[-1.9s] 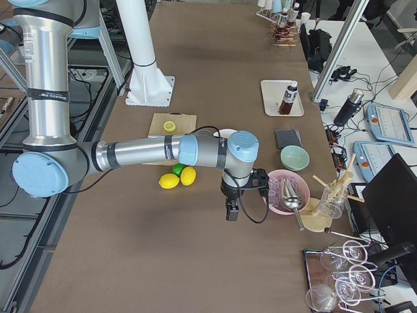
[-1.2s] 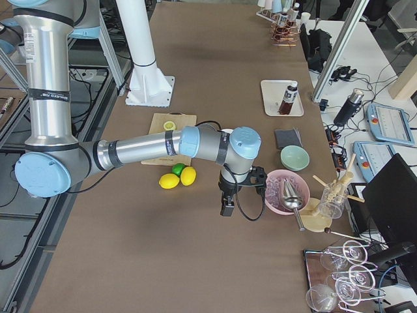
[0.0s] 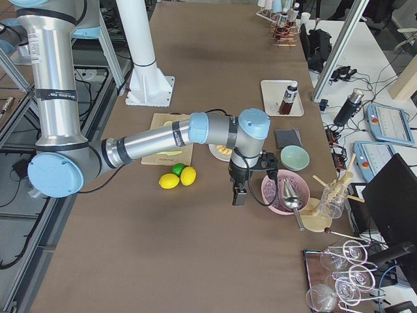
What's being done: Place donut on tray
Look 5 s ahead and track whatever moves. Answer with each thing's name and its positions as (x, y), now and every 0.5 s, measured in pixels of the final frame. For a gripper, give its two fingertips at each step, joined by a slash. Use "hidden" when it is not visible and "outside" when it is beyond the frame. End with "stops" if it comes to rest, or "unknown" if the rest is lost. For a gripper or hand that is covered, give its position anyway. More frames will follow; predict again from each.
robot's right gripper: (233, 183)/(235, 204) (233, 187)/(236, 209) (233, 197)/(235, 219) (233, 195)/(235, 218) (234, 192)/(237, 215) (236, 192)/(241, 214) (236, 179)/(240, 201) (238, 159)/(241, 178) (239, 153)/(240, 171) (234, 149)/(235, 166) (232, 153)/(233, 164)

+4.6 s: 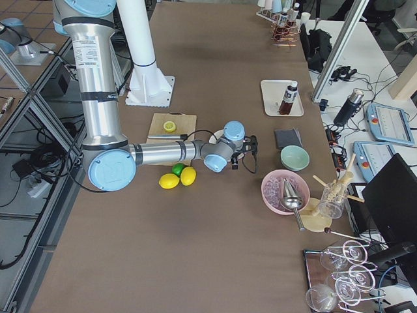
white plate with donut: (226, 145) (226, 142) (226, 138) (228, 128) (236, 103) (235, 77) (231, 56) (231, 49) (234, 48) (238, 49) (241, 49)
robot's left gripper: outside outside outside outside outside outside outside/(240, 1) (241, 14)/(242, 14) (244, 26)/(247, 25) (240, 34)/(243, 33) (236, 42)/(239, 41)
robot's right gripper: (233, 149)/(234, 166) (232, 153)/(232, 164) (231, 157)/(231, 157) (233, 146)/(233, 146) (243, 120)/(243, 121) (239, 93)/(239, 93) (229, 66)/(229, 67) (227, 60)/(227, 60) (228, 59)/(228, 59) (232, 59)/(232, 59) (237, 60)/(237, 61)

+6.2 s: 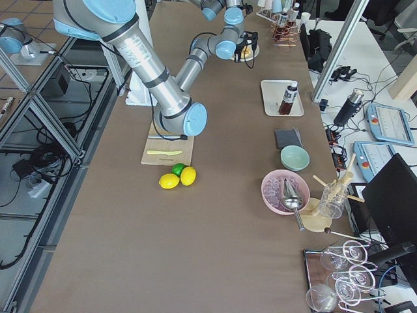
white plate with donut: (246, 51) (247, 51) (247, 51) (249, 54) (251, 56) (257, 59) (265, 62) (273, 65) (274, 70) (275, 75) (278, 77)
robot's left gripper: (237, 45)/(237, 44) (237, 44)/(238, 44) (238, 44)/(238, 44) (237, 44)/(237, 44) (240, 47)/(240, 47) (252, 49)/(252, 49) (258, 54)/(259, 54) (262, 58)/(262, 58) (262, 64)/(263, 64) (263, 70)/(263, 70) (265, 73)/(266, 73)
robot's right gripper: (239, 61)/(239, 61) (239, 62)/(239, 63) (239, 59)/(239, 61) (240, 51)/(238, 63) (247, 53)/(245, 69) (252, 66)/(249, 81) (255, 95)/(254, 110) (250, 139)/(252, 154) (237, 172)/(241, 189) (224, 196)/(229, 217) (221, 210)/(226, 233)

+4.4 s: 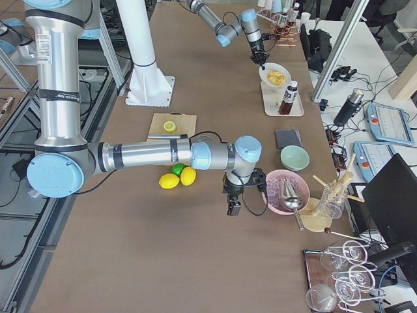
white plate with donut: (275, 75) (278, 77) (278, 82) (279, 85) (280, 89) stops
robot's left gripper: (262, 70)/(263, 70) (265, 73)/(265, 72) (264, 78)/(265, 78) (266, 80)/(267, 80) (266, 80)/(271, 79) (263, 76)/(274, 75) (256, 51)/(264, 52) (245, 22)/(250, 27) outside/(243, 6) outside outside
robot's right gripper: (225, 193)/(230, 213) (221, 210)/(226, 232) (221, 211)/(225, 233) (221, 210)/(225, 233) (222, 209)/(226, 232) (223, 208)/(227, 230) (222, 208)/(226, 231) (222, 209)/(225, 232) (223, 209)/(226, 233) (223, 213)/(225, 236) (221, 218)/(223, 242)

